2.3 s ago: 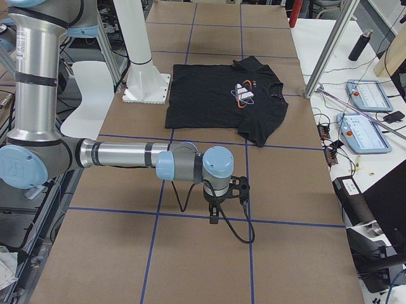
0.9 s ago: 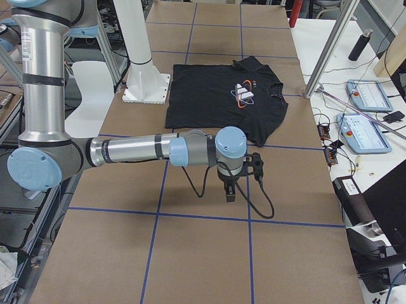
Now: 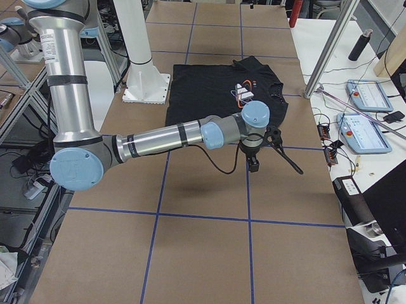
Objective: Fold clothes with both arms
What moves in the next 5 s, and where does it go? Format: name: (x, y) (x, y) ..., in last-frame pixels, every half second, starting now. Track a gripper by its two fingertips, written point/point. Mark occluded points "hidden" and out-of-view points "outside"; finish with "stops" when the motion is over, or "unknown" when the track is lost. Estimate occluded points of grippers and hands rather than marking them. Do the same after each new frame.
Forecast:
robot's left gripper: (254, 5)/(251, 10) (254, 17)/(252, 21) (255, 26)/(254, 29) stops
robot's right gripper: (244, 150)/(251, 169) (259, 135)/(265, 153) (268, 130)/(274, 145) (263, 130)/(268, 144) (260, 137)/(265, 150) (261, 141)/(264, 149) (261, 142)/(263, 148) (263, 140)/(263, 140) (266, 121)/(266, 121) (260, 99)/(260, 99) (260, 93)/(260, 94)

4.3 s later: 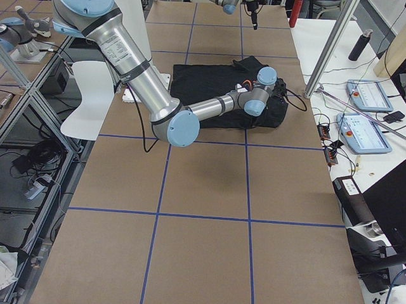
robot's right gripper: (262, 105)/(262, 105) (260, 93)/(260, 93) (261, 94)/(261, 95) (266, 83)/(268, 94) (273, 88)/(276, 101) (267, 101)/(271, 115) (262, 107)/(266, 120) (260, 110)/(263, 122) (259, 114)/(261, 121) (259, 114)/(261, 122) (260, 117)/(260, 120)

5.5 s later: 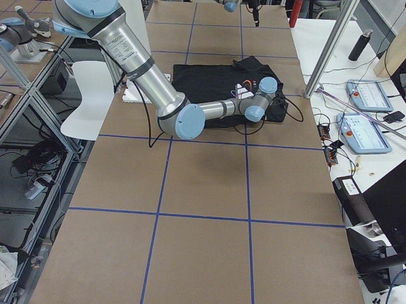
robot's right gripper: (261, 116)/(261, 117) (263, 109)/(263, 110) (260, 107)/(260, 108) (260, 107)/(260, 108) (259, 105)/(260, 108) (259, 106)/(260, 107) (252, 101)/(252, 101) (244, 99)/(244, 100) (239, 95)/(242, 103) (241, 87)/(245, 100) (248, 83)/(251, 98)

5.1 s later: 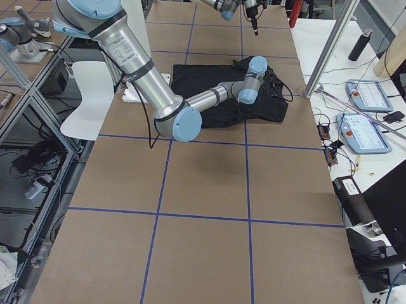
robot's left gripper: (256, 34)/(256, 36) (256, 48)/(256, 51) (256, 52)/(257, 55) (256, 53)/(256, 56) (254, 55)/(254, 58) stops

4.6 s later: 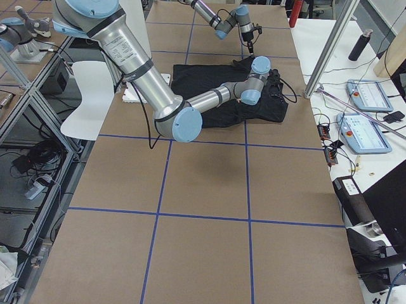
robot's left gripper: (252, 58)/(252, 58) (253, 57)/(253, 57) (255, 57)/(255, 57) (255, 66)/(255, 66) (252, 77)/(252, 77) (253, 79)/(253, 79) (257, 79)/(257, 79) (259, 79)/(259, 79) (258, 77)/(260, 79) (257, 71)/(260, 73) (246, 55)/(248, 55)
robot's right gripper: (255, 85)/(257, 99) (255, 85)/(258, 99) (256, 86)/(258, 100) (256, 86)/(258, 101) (257, 87)/(260, 102) (258, 88)/(261, 103) (258, 88)/(261, 103) (258, 88)/(261, 103) (259, 88)/(261, 103) (257, 88)/(259, 103) (247, 91)/(246, 106)

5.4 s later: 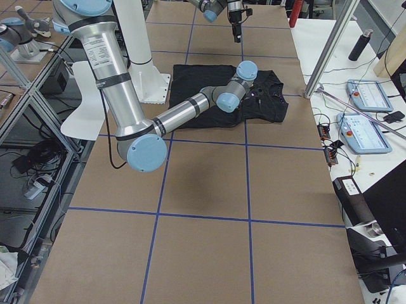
robot's left gripper: (236, 43)/(238, 44) (225, 36)/(227, 36) stops
robot's right gripper: (236, 96)/(234, 111) (217, 104)/(215, 120) (194, 111)/(192, 127) (174, 112)/(172, 127) (168, 115)/(166, 129) (169, 118)/(167, 131) (167, 121)/(166, 130) (167, 122)/(166, 130) stops

